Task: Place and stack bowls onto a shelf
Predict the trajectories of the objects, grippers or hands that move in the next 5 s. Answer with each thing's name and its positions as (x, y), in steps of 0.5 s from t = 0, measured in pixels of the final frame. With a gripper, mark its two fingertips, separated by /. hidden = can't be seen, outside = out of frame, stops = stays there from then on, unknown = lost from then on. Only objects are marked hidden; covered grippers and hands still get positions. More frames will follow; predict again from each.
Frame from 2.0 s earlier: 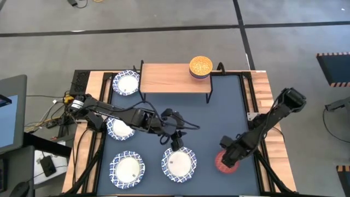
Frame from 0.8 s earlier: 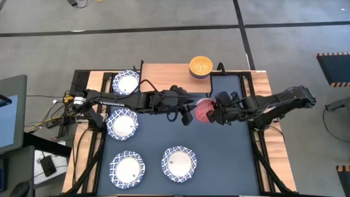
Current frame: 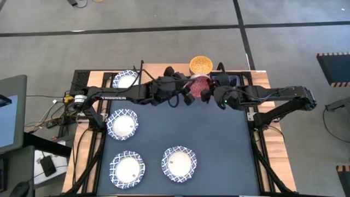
red patterned bowl: (200, 86) (199, 79) (199, 72) (198, 66) (199, 59) (201, 61) stops
robot's left gripper: (191, 76)/(193, 79) (190, 72)/(191, 74) (188, 72)/(189, 73) (188, 65)/(193, 71) (188, 64)/(193, 70) (185, 63)/(190, 70) (181, 65)/(186, 71) (181, 65)/(186, 71) (179, 67)/(184, 73) (177, 67)/(182, 73) (175, 66)/(180, 72)
robot's right gripper: (207, 81)/(208, 80) (206, 74)/(209, 72) (206, 71)/(209, 68) (207, 54)/(208, 53) (206, 49)/(207, 48) (206, 56)/(207, 56) (208, 59)/(209, 58) (205, 59)/(207, 58) (203, 57)/(208, 55) (203, 56)/(206, 54) (207, 54)/(209, 53)

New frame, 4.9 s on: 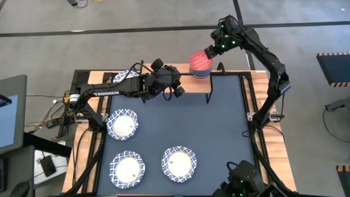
robot's left gripper: (176, 67)/(181, 73) (174, 64)/(179, 70) (174, 63)/(179, 69) (174, 63)/(179, 69) (175, 64)/(180, 70) (176, 65)/(181, 71) (183, 83)/(187, 89) (171, 101)/(175, 107) (165, 117)/(166, 123) (160, 129)/(160, 135) (157, 136)/(157, 141)
robot's right gripper: (206, 54)/(208, 53) (207, 59)/(209, 58) (206, 60)/(209, 59) (207, 58)/(209, 57) (203, 56)/(207, 55) (207, 49)/(211, 47) (202, 72)/(204, 69) (193, 97)/(194, 92) (185, 127)/(188, 122) (182, 152)/(185, 147) (185, 151)/(187, 146)

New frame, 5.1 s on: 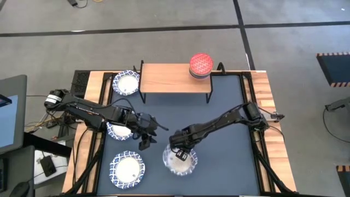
blue and white paper bowl: (180, 159) (178, 145) (177, 132) (176, 121) (162, 79) (159, 70) stops
robot's left gripper: (157, 136)/(157, 142) (167, 129)/(167, 135) (169, 118)/(170, 123) (170, 110)/(170, 110) (151, 66)/(151, 66) (150, 67)/(150, 67) (146, 63)/(151, 65) (140, 58)/(146, 61) (134, 75)/(139, 79) (133, 111)/(135, 116) (132, 118)/(133, 124)
robot's right gripper: (186, 149)/(188, 146) (187, 135)/(188, 134) (189, 122)/(190, 122) (186, 117)/(188, 114) (191, 110)/(195, 104) (189, 115)/(193, 109) (187, 111)/(192, 107) (186, 108)/(191, 103) (165, 113)/(168, 108) (151, 130)/(154, 126) (142, 155)/(145, 152)

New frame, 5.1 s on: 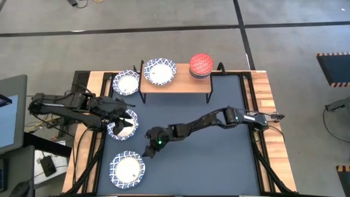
blue and white paper bowl: (127, 170) (126, 171) (124, 172) (123, 173) (122, 174) (122, 174) (133, 172) (143, 169) (145, 167) (145, 165) (143, 160)
robot's left gripper: (132, 119)/(133, 125) (134, 121)/(135, 128) (134, 124)/(135, 131) (133, 127)/(134, 133) (125, 139)/(125, 146) (126, 155)/(126, 162) (138, 151)/(139, 158) (140, 149)/(141, 156) (140, 143)/(141, 150) (141, 137)/(143, 144) (140, 133)/(142, 140)
robot's right gripper: (142, 158)/(145, 155) (140, 169)/(142, 165) (139, 166)/(141, 164) (140, 162)/(140, 162) (140, 160)/(143, 157) (137, 167)/(140, 164) (139, 166)/(140, 165) (144, 154)/(146, 151) (146, 152)/(148, 148) (151, 153)/(152, 149) (151, 149)/(152, 149)

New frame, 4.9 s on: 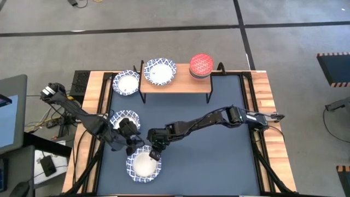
blue and white paper bowl: (144, 164) (145, 129) (154, 68) (157, 74) (158, 76) (158, 76) (158, 72) (162, 71) stops
robot's left gripper: (141, 135)/(143, 141) (137, 120)/(140, 128) (137, 106)/(141, 113) (135, 104)/(140, 109) (135, 102)/(140, 108) (144, 95)/(148, 101) (147, 84)/(152, 89) (150, 82)/(155, 87) (141, 81)/(146, 87) (123, 107)/(128, 111) (119, 110)/(125, 114)
robot's right gripper: (152, 151)/(152, 151) (150, 120)/(150, 120) (167, 65)/(168, 65) (171, 63)/(172, 62) (165, 61)/(168, 59) (166, 58)/(168, 56) (169, 53)/(170, 51) (170, 49)/(170, 47) (173, 49)/(174, 47) (166, 61)/(167, 59) (165, 73)/(166, 71)

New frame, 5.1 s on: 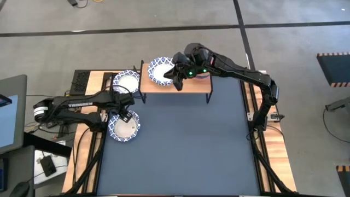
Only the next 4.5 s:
blue and white paper bowl: (124, 126) (125, 126) (137, 126) (148, 124) (154, 114) (153, 87) (155, 61) (160, 62) (161, 66) (161, 70)
robot's left gripper: (119, 111)/(124, 115) (120, 116)/(122, 118) (127, 124)/(127, 124) (142, 113)/(142, 113) (145, 108)/(145, 108) (140, 95)/(143, 98) (135, 92)/(139, 96) (134, 91)/(139, 95) (134, 91)/(139, 95) (126, 91)/(130, 96)
robot's right gripper: (164, 76)/(165, 74) (168, 90)/(168, 89) (171, 115)/(172, 114) (164, 118)/(167, 113) (165, 114)/(166, 113) (163, 83)/(163, 82) (172, 61)/(172, 61) (174, 61)/(175, 61) (170, 62)/(174, 60) (176, 61)/(180, 58)

